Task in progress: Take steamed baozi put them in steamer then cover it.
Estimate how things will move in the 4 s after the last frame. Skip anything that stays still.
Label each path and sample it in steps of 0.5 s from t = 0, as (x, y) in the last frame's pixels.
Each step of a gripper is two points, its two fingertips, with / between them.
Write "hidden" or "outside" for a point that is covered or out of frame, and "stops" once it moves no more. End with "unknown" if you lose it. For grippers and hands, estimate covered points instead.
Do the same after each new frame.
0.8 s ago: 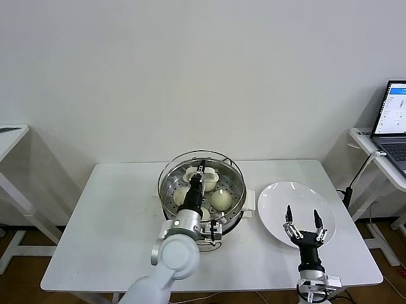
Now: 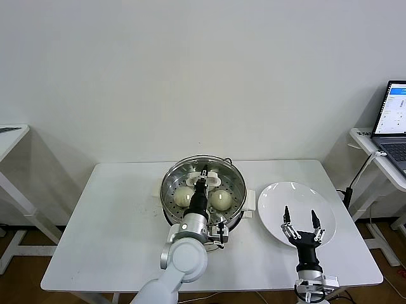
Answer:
robot's left gripper: (207, 165)/(207, 168) (208, 167)/(208, 169) (206, 168)/(206, 170) (205, 169)/(205, 172) (203, 167)/(203, 179) (183, 165)/(190, 184) (118, 174)/(145, 188) (97, 195)/(127, 202) (92, 202)/(123, 207)
robot's right gripper: (315, 212)/(290, 208) (314, 212)/(288, 208) (312, 212)/(287, 208) (312, 212)/(286, 208) (311, 212)/(286, 208) (313, 210)/(288, 206) (316, 203)/(290, 201) (315, 199)/(288, 197) (314, 199)/(285, 197)

